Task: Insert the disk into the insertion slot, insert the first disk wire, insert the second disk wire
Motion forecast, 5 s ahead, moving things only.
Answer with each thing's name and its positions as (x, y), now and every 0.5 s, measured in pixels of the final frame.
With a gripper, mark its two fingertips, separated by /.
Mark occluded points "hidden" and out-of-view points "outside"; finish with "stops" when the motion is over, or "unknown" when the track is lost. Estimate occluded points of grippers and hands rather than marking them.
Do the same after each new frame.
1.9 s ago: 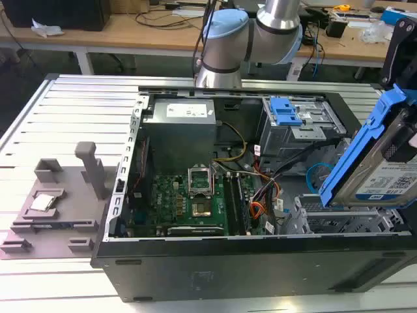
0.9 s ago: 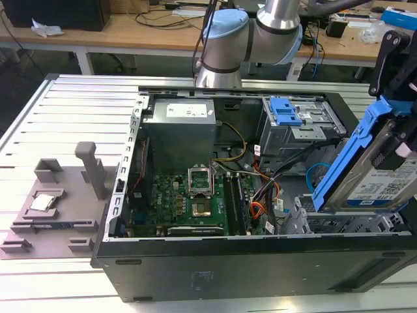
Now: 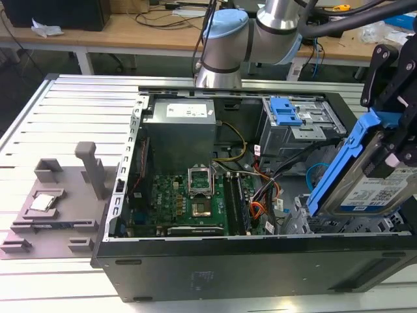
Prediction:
hard disk in blue caddy: (379, 168) (376, 171) (373, 174) (370, 178) (368, 180) (369, 176) (369, 172) (369, 168) (369, 166) (368, 168) (367, 170)
gripper: (365, 148)/(377, 166) (361, 151)/(373, 169) (359, 154)/(370, 172) (355, 158)/(366, 176) (352, 161)/(363, 179) (347, 157)/(357, 174) (351, 150)/(361, 166) (351, 147)/(361, 162) (352, 148)/(362, 163) (351, 150)/(361, 165) (350, 152)/(360, 168)

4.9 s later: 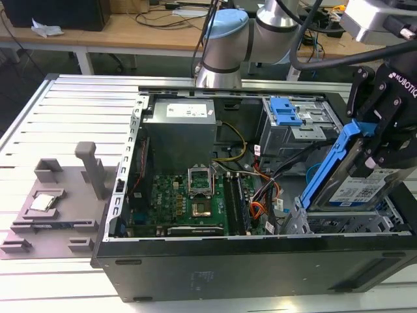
hard disk in blue caddy: (367, 170) (365, 174) (362, 178) (359, 181) (357, 183) (351, 192) (343, 202) (335, 212) (330, 218) stops
gripper: (351, 151)/(360, 167) (347, 156)/(357, 171) (345, 160)/(354, 175) (342, 164)/(351, 179) (341, 166)/(349, 182) (341, 166)/(349, 182) (340, 164)/(350, 184) (341, 167)/(348, 181) (344, 174)/(344, 175) stops

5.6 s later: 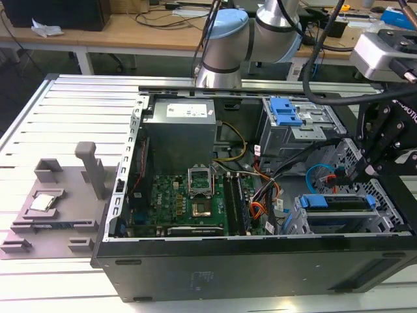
gripper: (357, 173)/(357, 174) (360, 170)/(361, 170) (357, 163)/(357, 163) (356, 163)/(357, 163) (354, 159)/(359, 167) (352, 156)/(361, 170) (350, 155)/(359, 169) (348, 159)/(356, 172) (348, 161)/(356, 174) (348, 163)/(355, 176) (346, 166)/(353, 179)

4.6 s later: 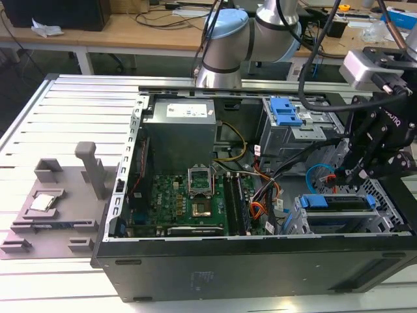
red and orange power wire with black connector: (339, 181) (339, 181) (339, 181) (340, 182) (340, 182) (343, 184) (345, 186) (345, 187) stops
gripper: (347, 163)/(355, 177) (345, 167)/(353, 180) (346, 169)/(353, 182) (349, 174)/(351, 178) (350, 175)/(352, 179) (356, 175)/(358, 179) (358, 179)/(361, 183) (360, 184)/(363, 188) (359, 184)/(362, 188) (357, 183)/(359, 187) (356, 184)/(358, 188)

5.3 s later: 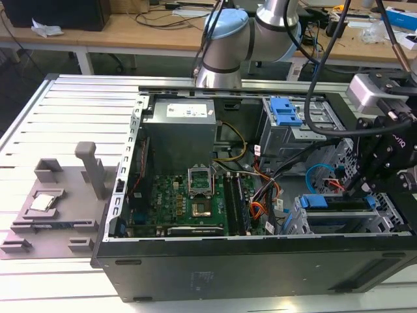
gripper: (355, 184)/(357, 188) (354, 185)/(357, 189) (354, 186)/(356, 190) (355, 187)/(357, 191) (354, 188)/(356, 192) (353, 188)/(356, 193) (356, 183)/(360, 191) (367, 172)/(369, 174) (373, 166)/(373, 166) stops

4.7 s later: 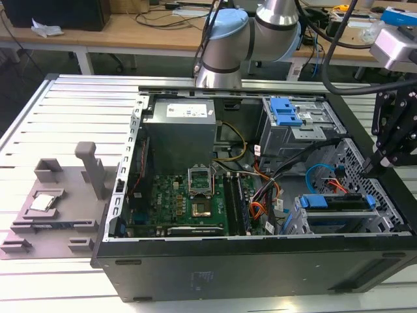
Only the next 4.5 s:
gripper: (373, 166)/(374, 166) (373, 166)/(374, 166) (370, 160)/(376, 171) (364, 156)/(371, 166) (360, 154)/(366, 165) (358, 152)/(364, 162) (357, 152)/(365, 162) (343, 155)/(351, 165) (337, 159)/(345, 169) (336, 164)/(344, 174)

